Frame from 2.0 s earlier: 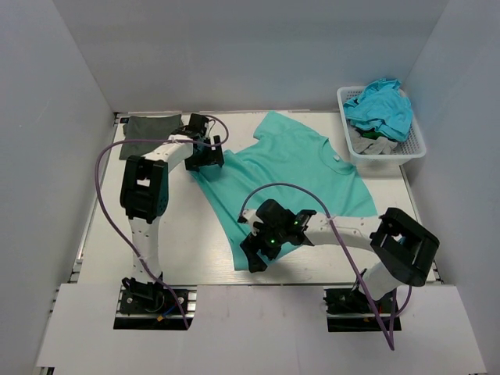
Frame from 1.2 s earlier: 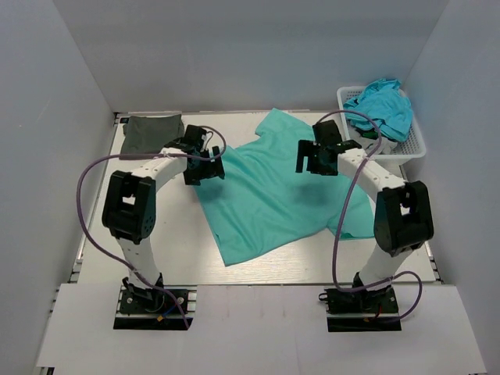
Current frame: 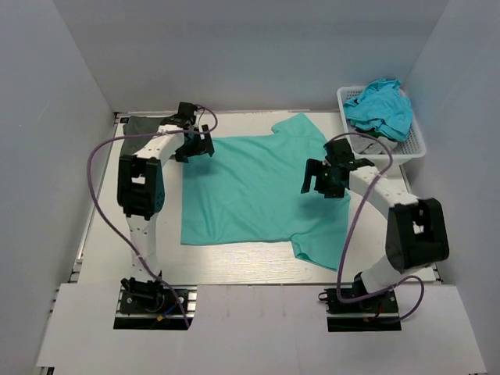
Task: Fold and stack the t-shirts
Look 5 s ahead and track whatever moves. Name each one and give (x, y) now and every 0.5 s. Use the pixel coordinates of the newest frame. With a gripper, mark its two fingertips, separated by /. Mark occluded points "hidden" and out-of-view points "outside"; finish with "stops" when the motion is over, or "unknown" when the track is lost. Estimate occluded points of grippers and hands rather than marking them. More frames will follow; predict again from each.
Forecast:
teal t-shirt: (267, 187) (267, 187) (267, 187) (267, 187) (265, 191) (264, 188) (264, 181) (264, 175) (264, 175) (262, 187) (259, 208)
robot's left gripper: (189, 161)/(210, 155) (168, 232)/(189, 217) (178, 243)/(190, 233) (186, 240)/(186, 240) (180, 243)/(180, 243) (184, 224)/(184, 224) (182, 202)/(182, 202) (178, 196)/(185, 189) (168, 186)/(186, 168) (190, 206)/(208, 190) (173, 241)/(193, 225)
robot's right gripper: (303, 191)/(324, 196) (320, 242)/(343, 253) (317, 253)/(338, 269) (326, 260)/(326, 260) (329, 248)/(329, 248) (324, 224)/(324, 224) (318, 177)/(318, 177) (308, 156)/(313, 158) (305, 165)/(326, 173) (299, 188)/(319, 196) (306, 231)/(326, 237)

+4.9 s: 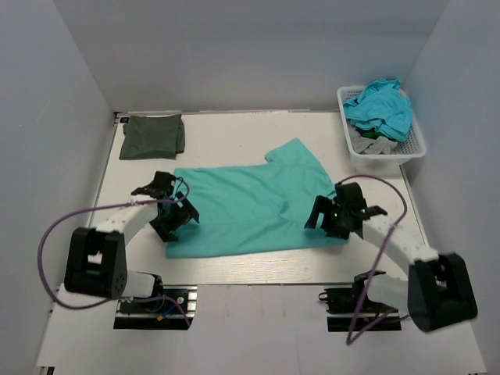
teal t-shirt: (259, 207) (258, 214) (258, 215) (258, 215) (255, 213) (255, 214) (255, 217) (254, 223) (253, 228) stops
robot's left gripper: (178, 238)/(197, 222) (158, 189)/(179, 172) (167, 181)/(186, 170) (177, 180)/(182, 177) (181, 178)/(181, 177) (181, 177)/(182, 177) (176, 180)/(177, 179) (170, 189)/(171, 188) (174, 200)/(174, 199) (149, 226)/(168, 207) (161, 220)/(182, 204)
robot's right gripper: (306, 226)/(327, 233) (298, 181)/(321, 184) (295, 142)/(317, 145) (296, 140)/(316, 143) (290, 146)/(310, 147) (295, 147)/(295, 147) (308, 144)/(308, 144) (318, 175)/(318, 175) (318, 196)/(318, 196) (304, 242)/(326, 244) (292, 220)/(313, 222)

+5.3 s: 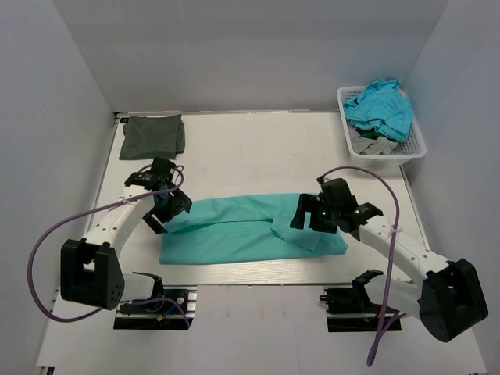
teal t-shirt: (253, 229) (253, 229) (253, 229) (250, 231) (249, 232) (249, 233) (249, 227) (250, 216) (250, 209) (250, 209) (258, 203)
robot's left gripper: (167, 230)/(186, 212) (172, 236)/(186, 219) (177, 220)/(177, 220) (173, 216)/(173, 216) (159, 234)/(176, 216) (173, 220)/(191, 203) (174, 243)/(193, 227) (200, 248)/(220, 232) (201, 243)/(225, 229) (187, 226)/(212, 213) (191, 219)/(216, 206)
robot's right gripper: (291, 224)/(312, 227) (291, 229)/(313, 231) (292, 231)/(314, 234) (291, 229)/(312, 232) (289, 228)/(311, 230) (295, 222)/(318, 224) (293, 219)/(315, 222) (275, 163)/(296, 165) (268, 155)/(289, 155) (263, 186)/(285, 187) (263, 199)/(283, 201)

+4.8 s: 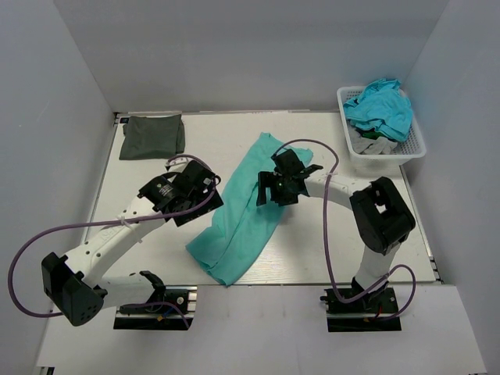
teal t-shirt: (250, 209) (268, 196) (279, 187) (279, 187) (279, 187) (279, 187) (278, 187) (280, 178) (279, 166) (279, 162) (280, 160)
robot's left gripper: (192, 217)/(217, 205) (194, 222)/(220, 212) (218, 242)/(243, 240) (224, 251)/(245, 252) (231, 247)/(247, 247) (245, 246)/(245, 246) (241, 246)/(241, 246) (253, 210)/(253, 210) (253, 168)/(253, 168) (259, 153)/(259, 153) (254, 148)/(263, 147)
robot's right gripper: (258, 203)/(279, 204) (279, 185)/(299, 189) (285, 189)/(305, 190) (284, 254)/(304, 260) (277, 254)/(296, 263) (284, 255)/(291, 259) (293, 259)/(293, 259) (291, 220)/(291, 220) (299, 180)/(299, 180) (301, 170)/(301, 170) (301, 165)/(305, 166)

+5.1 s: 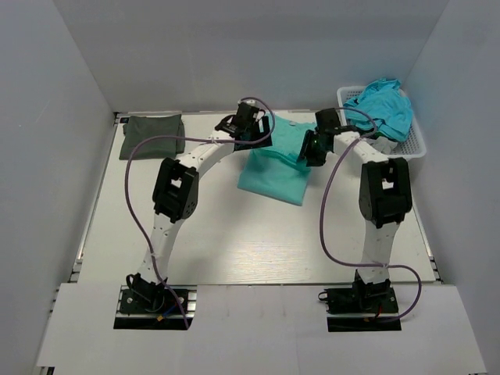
teal t-shirt: (280, 159) (280, 159) (280, 159) (279, 160) (275, 167) (269, 194) (267, 214) (269, 209) (271, 206) (276, 200) (277, 199)
robot's left gripper: (248, 146)/(269, 143) (230, 148)/(252, 144) (233, 181)/(250, 180) (242, 185)/(245, 185) (242, 196)/(242, 196) (232, 219)/(232, 219) (232, 217)/(232, 217) (238, 190)/(238, 190) (247, 173)/(247, 173) (247, 162)/(266, 151) (250, 163)/(269, 155)
robot's right gripper: (298, 161)/(307, 164) (294, 159)/(312, 166) (293, 197)/(311, 206) (288, 198)/(299, 204) (297, 204)/(297, 204) (303, 234)/(303, 234) (300, 236)/(300, 236) (297, 217)/(297, 217) (302, 204)/(302, 204) (305, 181)/(314, 195) (307, 175)/(321, 187)

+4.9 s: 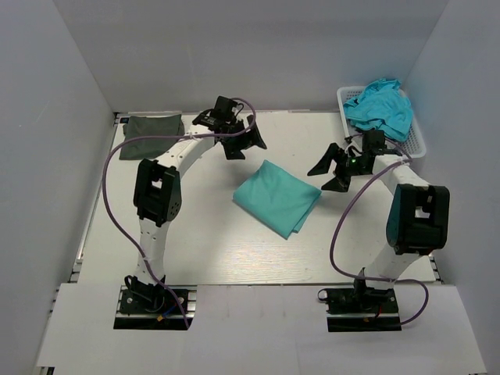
teal t-shirt: (277, 199) (276, 199) (273, 205) (270, 209) (270, 209) (270, 208) (270, 208) (242, 170) (216, 129) (183, 126) (165, 123)
robot's left gripper: (246, 158)/(266, 148) (261, 173)/(281, 168) (249, 193)/(269, 189) (233, 189)/(256, 185) (230, 203)/(253, 202) (237, 204)/(253, 205) (249, 200)/(249, 200) (236, 160)/(236, 160) (204, 117)/(204, 117) (173, 111)/(173, 111) (150, 109)/(150, 109)
robot's right gripper: (308, 174)/(321, 187) (296, 181)/(310, 192) (291, 185)/(304, 196) (284, 173)/(301, 177) (294, 184)/(314, 189) (299, 191)/(319, 196) (305, 191)/(326, 196) (310, 193)/(332, 198) (312, 195)/(334, 200) (310, 186)/(332, 193) (307, 185)/(329, 192)

